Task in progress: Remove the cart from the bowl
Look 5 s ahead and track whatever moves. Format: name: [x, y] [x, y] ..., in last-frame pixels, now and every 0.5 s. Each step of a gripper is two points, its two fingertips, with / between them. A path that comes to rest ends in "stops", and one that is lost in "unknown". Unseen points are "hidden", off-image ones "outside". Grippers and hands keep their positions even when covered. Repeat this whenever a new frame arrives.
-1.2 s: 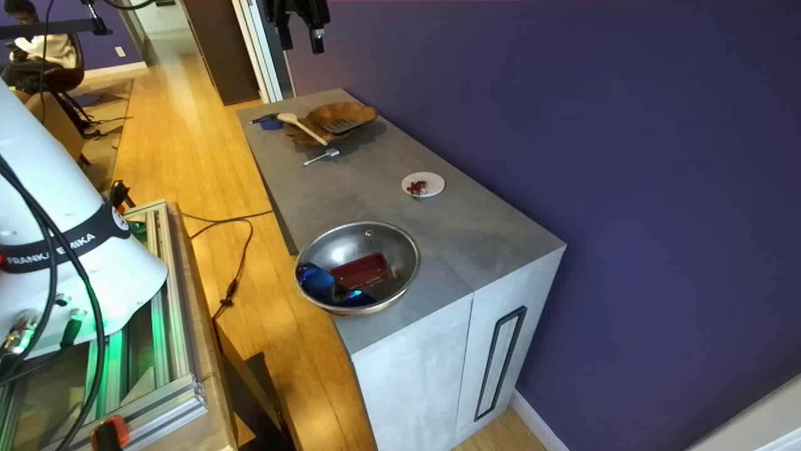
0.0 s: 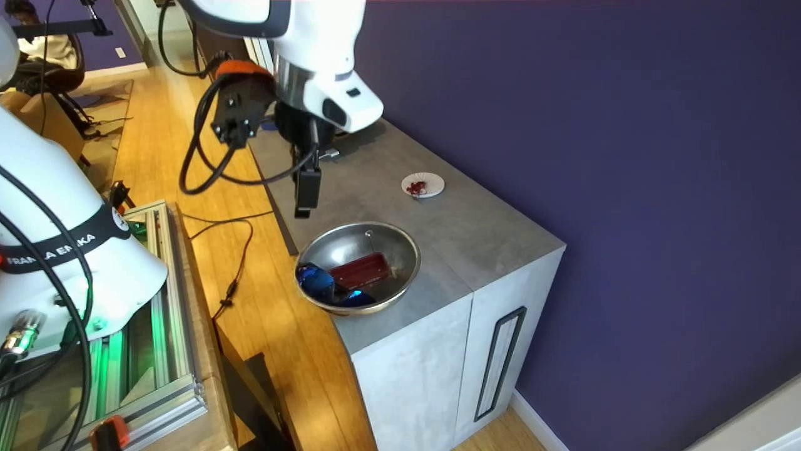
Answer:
red toy cart: [360, 272] [360, 272] [360, 272] [360, 272] [360, 272] [361, 273] [363, 274] [374, 236] [389, 184] [403, 146] [429, 161]
black sunglasses with blue lenses: [332, 287] [332, 287] [332, 287] [332, 287] [332, 287] [333, 286] [335, 286] [341, 284] [348, 282] [356, 280] [360, 280]
gripper: [303, 215]/[299, 179] [304, 232]/[301, 194] [372, 252]/[357, 213] [367, 259]/[352, 218] [361, 268]/[351, 235] [370, 264]/[364, 246] [375, 276]/[370, 262] [382, 256]/[381, 255] [395, 193]/[394, 192] [400, 131]/[398, 130] [425, 138]/[423, 138]

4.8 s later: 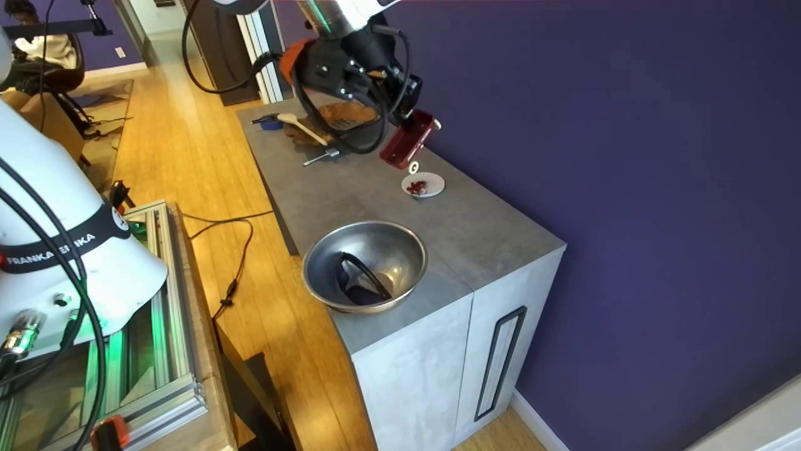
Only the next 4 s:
red toy cart: [409, 140] [457, 191] [506, 219] [504, 213] [490, 207] [498, 206] [503, 208] [506, 222] [506, 222]
gripper: [411, 127]/[409, 126] [454, 180]/[452, 180] [495, 210]/[493, 211] [496, 203]/[493, 204] [473, 203]/[471, 204] [479, 204]/[477, 205] [484, 203]/[482, 204] [495, 213]/[485, 220] [487, 187]/[456, 207]

